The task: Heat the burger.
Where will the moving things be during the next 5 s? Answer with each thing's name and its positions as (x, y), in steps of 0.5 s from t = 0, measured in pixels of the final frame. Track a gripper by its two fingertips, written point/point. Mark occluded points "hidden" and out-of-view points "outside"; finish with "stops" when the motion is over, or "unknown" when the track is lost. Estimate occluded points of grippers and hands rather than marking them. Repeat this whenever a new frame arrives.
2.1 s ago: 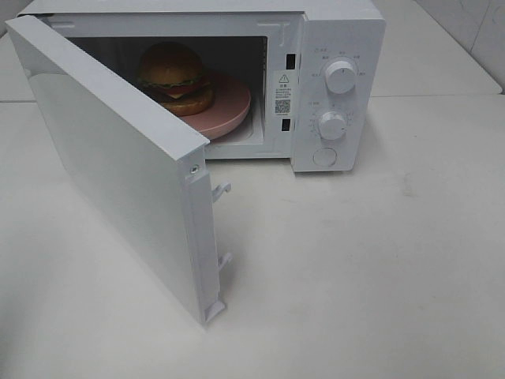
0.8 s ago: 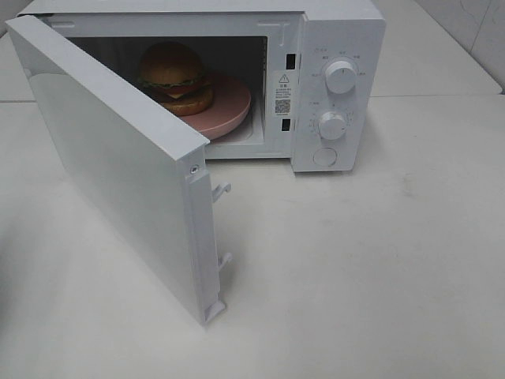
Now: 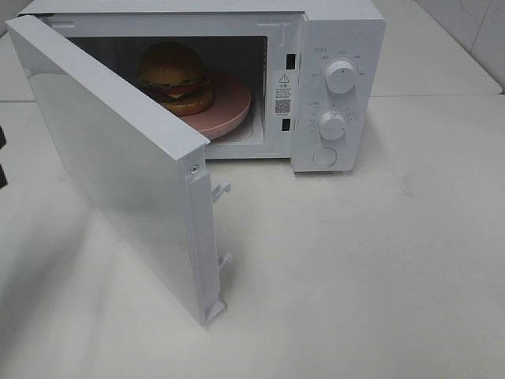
white microwave door: (115, 163) (115, 163) (149, 136) (160, 115) (163, 100) stops
left gripper: (2, 136)/(0, 134) (62, 122)/(0, 122) (111, 108)/(44, 103) (157, 87)/(93, 83) (201, 68)/(142, 66) (239, 70)/(180, 64) (236, 73)/(178, 66) (241, 154)/(169, 141) (211, 219)/(130, 198) outside outside

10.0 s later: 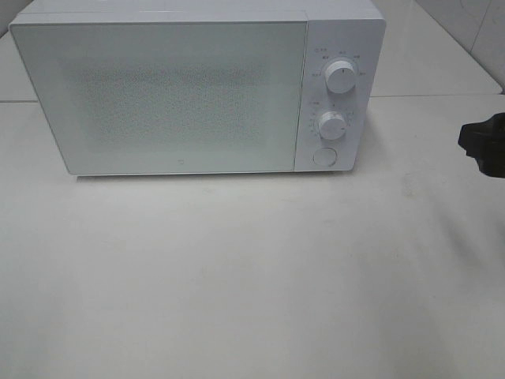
right gripper: (462, 134)/(503, 126) (432, 156)/(489, 148) (397, 166)/(464, 159) (355, 158)/(426, 154) (330, 147)/(399, 145) (323, 134)/(389, 134) (311, 128)/(374, 128) (304, 122)/(362, 124) (313, 122)/(353, 124) (319, 122)/(345, 127) (322, 117)/(343, 132)

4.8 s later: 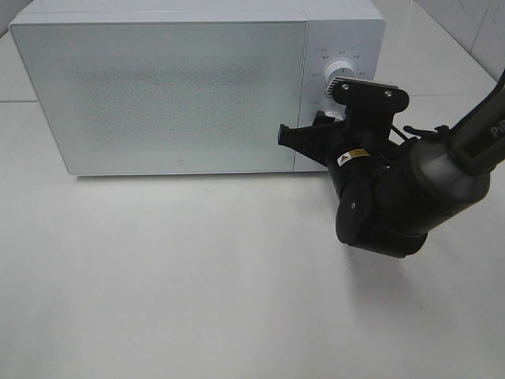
right gripper: (320, 119)/(345, 130) (325, 114)/(339, 136) (334, 113)/(331, 138) (333, 113)/(330, 139) (333, 113)/(330, 139) (321, 124)/(339, 166) (312, 155)/(344, 195) (310, 213)/(342, 227) (329, 247)/(363, 245) (397, 241)/(439, 239) (456, 235)/(501, 234)

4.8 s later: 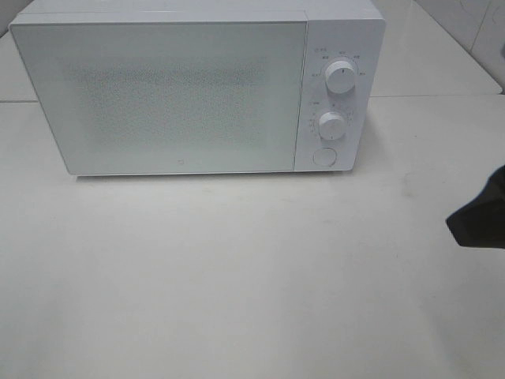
right gripper: (456, 235)/(501, 234) outside outside outside outside outside outside outside (426, 143)/(489, 135) (411, 155)/(478, 147) (355, 171)/(427, 165)

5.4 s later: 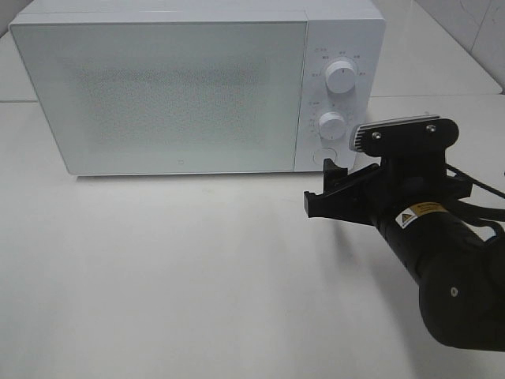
white microwave door: (163, 97) (163, 97) (163, 97) (163, 97) (163, 97) (163, 97) (163, 97) (163, 97) (163, 97) (150, 115) (128, 145)
right gripper: (328, 164)/(398, 162) (320, 163)/(387, 164) (336, 158)/(365, 180) (349, 175)/(356, 190) (347, 181)/(349, 188) (332, 171)/(333, 177) (325, 162)/(326, 168) (325, 157)/(326, 162) (324, 155)/(325, 160) stops

